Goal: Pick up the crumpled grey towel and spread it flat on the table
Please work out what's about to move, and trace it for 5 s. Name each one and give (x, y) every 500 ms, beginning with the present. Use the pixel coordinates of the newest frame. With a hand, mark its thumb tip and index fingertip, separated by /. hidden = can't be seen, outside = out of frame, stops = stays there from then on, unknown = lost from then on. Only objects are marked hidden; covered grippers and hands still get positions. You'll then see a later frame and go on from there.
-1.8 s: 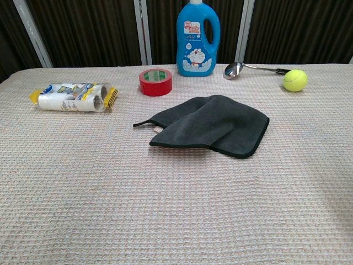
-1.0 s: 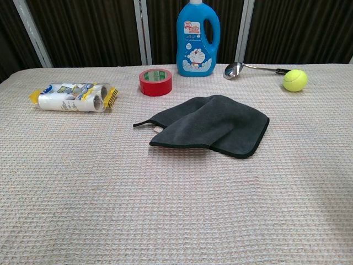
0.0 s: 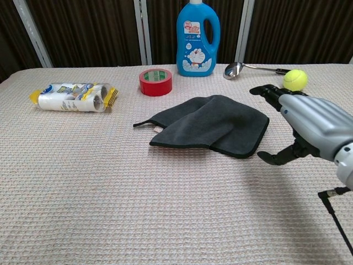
right robot hand: (258, 153)/(250, 92) (244, 161)/(237, 105) (237, 162)/(232, 111) (234, 158)/(231, 110) (237, 153)/(233, 112) (245, 150)/(241, 113) (246, 146)/(246, 129) (247, 138)/(249, 131) (247, 135)/(248, 129) (244, 128)/(244, 123) (239, 98)/(238, 92)

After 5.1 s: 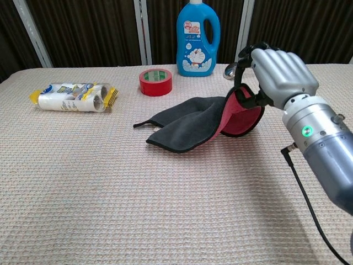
grey towel with red underside: (208, 119) (207, 102) (204, 90) (199, 86) (197, 86) (196, 86) (198, 86) (199, 86) (202, 86) (202, 83) (201, 77)
left robot hand: outside outside (33, 129)/(37, 79) (69, 123)/(69, 84) (111, 124)/(106, 102) (136, 135)/(131, 119) (144, 136)/(139, 122) (157, 132)/(151, 120) (161, 127)/(154, 119) (156, 115)/(148, 109) (139, 70)/(131, 64)
right robot hand: (238, 91)/(237, 85) (233, 51)/(234, 44) (227, 27)/(229, 19) (220, 22)/(223, 14) (216, 21)/(220, 13) (215, 21)/(219, 13) (217, 23)/(220, 16) (221, 21)/(224, 13) (224, 21)/(227, 13) (230, 19)/(234, 11) (244, 18)/(247, 9)

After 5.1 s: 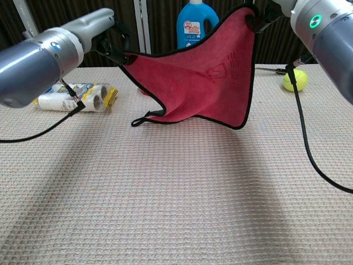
grey towel with red underside: (201, 76) (195, 66) (197, 57) (201, 59) (211, 81) (208, 95) (216, 107) (218, 121) (215, 140) (209, 170) (213, 176)
left robot hand: (136, 58)/(127, 52) (141, 21)/(133, 15) (152, 2)/(145, 0) (172, 4)/(164, 0) (166, 55)/(160, 49) (138, 82)/(124, 80) (134, 90)/(116, 91) (130, 110)/(111, 113) (122, 128)/(102, 132) (120, 150)/(102, 152) (120, 162)/(111, 158)
right robot hand: (247, 19)/(249, 9) (254, 7)/(256, 2) (253, 0)/(254, 0) (245, 3)/(248, 0) (270, 42)/(270, 33) (292, 70)/(293, 60) (308, 87)/(309, 77) (309, 106)/(310, 96) (307, 130)/(306, 121) (307, 157)/(303, 149) (309, 174)/(298, 156)

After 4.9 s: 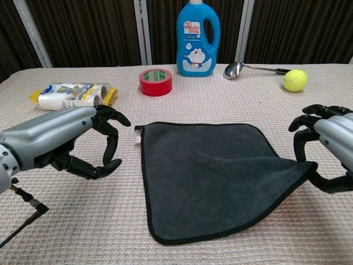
grey towel with red underside: (213, 176) (215, 177) (218, 181) (218, 181) (218, 181) (218, 181) (218, 182) (217, 183) (216, 185) (215, 187) (214, 187)
left robot hand: (121, 161)/(106, 163) (117, 167)/(129, 138) (107, 174)/(126, 113) (106, 184)/(134, 131) (128, 212)/(166, 177) (139, 239)/(184, 215) (136, 254)/(180, 230) (116, 262)/(164, 237) (107, 264)/(155, 242) (100, 264)/(148, 248) (98, 264)/(145, 248)
right robot hand: (307, 172)/(301, 162) (318, 184)/(284, 131) (329, 179)/(296, 128) (341, 166)/(314, 111) (348, 160)/(328, 103) (352, 158)/(336, 100) (352, 159)/(333, 102) (352, 157)/(334, 100) (352, 157)/(335, 99) stops

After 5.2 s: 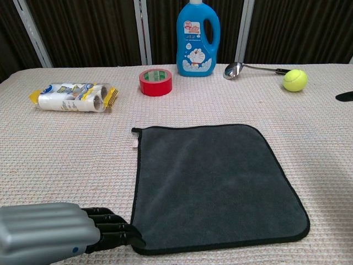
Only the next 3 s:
left robot hand: (97, 264)/(145, 245) (105, 264)/(162, 190) (114, 190)/(149, 147) (127, 176)/(155, 142) (122, 175)/(148, 145) (111, 166)/(135, 128) (104, 153)/(125, 100)
right robot hand: (352, 155)/(336, 98) (352, 156)/(336, 98) (352, 153)/(335, 96) (352, 149)/(343, 90) (352, 148)/(344, 90) (352, 150)/(342, 92) (352, 153)/(340, 95)

